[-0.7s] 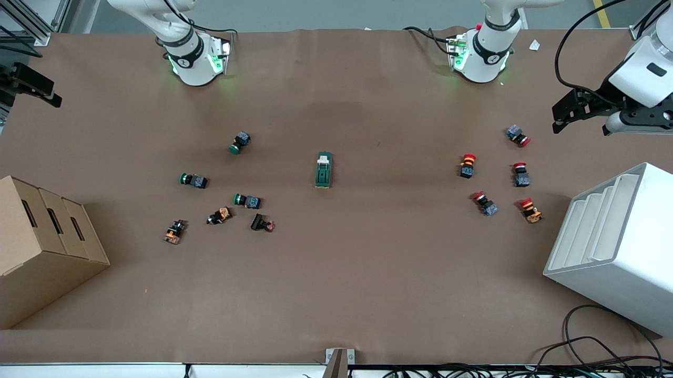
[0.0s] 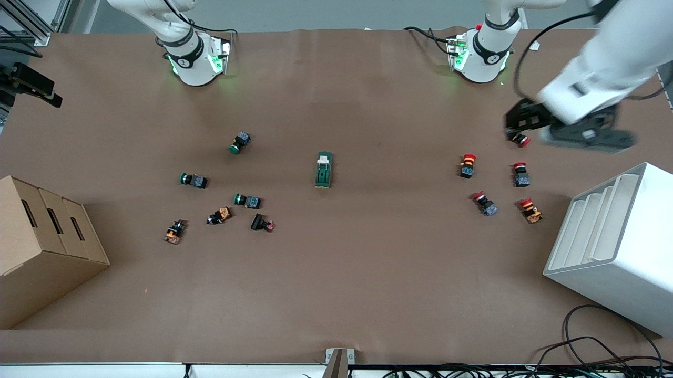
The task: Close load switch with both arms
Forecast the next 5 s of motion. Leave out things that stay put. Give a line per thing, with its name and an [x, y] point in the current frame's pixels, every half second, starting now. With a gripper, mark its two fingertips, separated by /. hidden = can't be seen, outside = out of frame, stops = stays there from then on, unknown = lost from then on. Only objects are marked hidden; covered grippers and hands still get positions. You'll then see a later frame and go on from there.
robot's left gripper: [512, 137]/[557, 142] [395, 155]/[432, 156] [329, 150]/[359, 143] [306, 144]/[332, 137] [312, 146]/[336, 143] [316, 150]/[341, 150] stops
robot's right gripper: [15, 103]/[60, 103] [17, 103]/[61, 104] [45, 147]/[84, 149] [98, 171]/[131, 180] [195, 176]/[220, 193] [262, 177]/[282, 195] [302, 166]/[318, 184] [317, 158]/[332, 176] [321, 156]/[335, 174] [323, 157]/[336, 176] [322, 171]/[334, 192]

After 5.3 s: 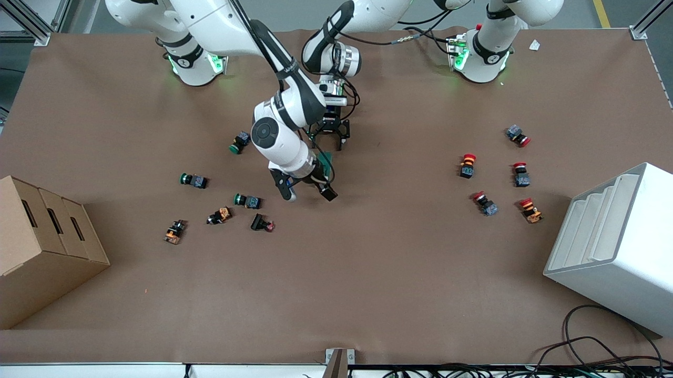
robot's left gripper: [315, 149]/[340, 150] [315, 149]/[340, 150] [316, 149]/[341, 149] [317, 144]/[342, 141] [302, 137]/[329, 127] [332, 151]/[363, 136] [416, 174]/[453, 157] [475, 182]/[517, 172] [530, 165]/[574, 160] [551, 147]/[596, 144] [565, 139]/[611, 138]
robot's right gripper: [322, 175]/[335, 196] [323, 180]/[336, 200] [307, 189]/[322, 210] [211, 195]/[238, 210] [94, 199]/[129, 204] [38, 185]/[77, 188] [37, 185]/[77, 187] [27, 170]/[68, 172] [34, 170]/[74, 172] [34, 163]/[73, 165] [28, 148]/[69, 149]

